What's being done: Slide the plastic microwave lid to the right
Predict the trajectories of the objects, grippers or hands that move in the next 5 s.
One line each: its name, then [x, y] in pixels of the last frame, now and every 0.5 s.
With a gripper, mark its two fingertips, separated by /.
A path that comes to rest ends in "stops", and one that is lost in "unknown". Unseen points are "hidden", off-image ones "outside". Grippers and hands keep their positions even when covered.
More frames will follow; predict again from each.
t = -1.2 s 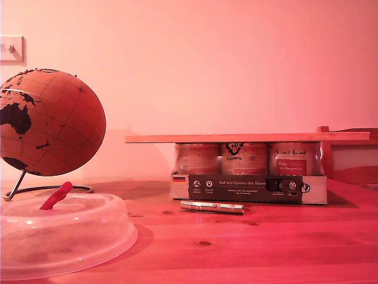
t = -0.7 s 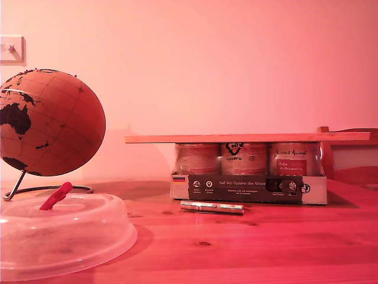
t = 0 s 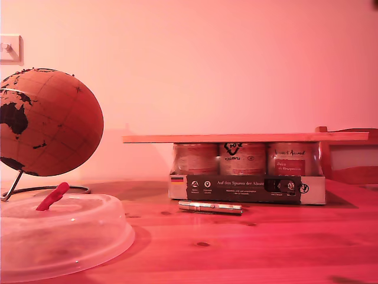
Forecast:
clear plastic microwave lid with pink handle: [52, 235] [52, 235] [52, 235] [52, 235] [71, 236] [113, 236] [154, 235] [209, 233] [259, 232] [282, 231] [282, 231]
left gripper: outside outside outside outside [0, 232]/[2, 229] [35, 233]/[38, 230] [79, 234]/[83, 231] [136, 228]/[139, 225] [183, 227]/[186, 224] [200, 208]/[203, 204] [159, 173]/[162, 170]
right gripper: outside [291, 51]/[287, 42] [271, 95]/[267, 86] [287, 100]/[283, 92] [319, 107]/[316, 100] [343, 95]/[340, 88] [359, 83]/[356, 76] [373, 116]/[369, 108] [374, 114]/[370, 106] outside outside

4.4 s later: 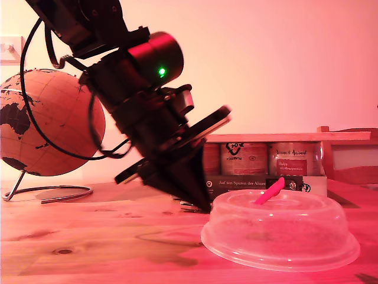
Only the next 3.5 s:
left gripper: [207, 213]/[210, 210] [166, 179]/[169, 175] [124, 145]/[128, 141] [84, 117]/[88, 113] [52, 118]/[56, 114] outside outside outside

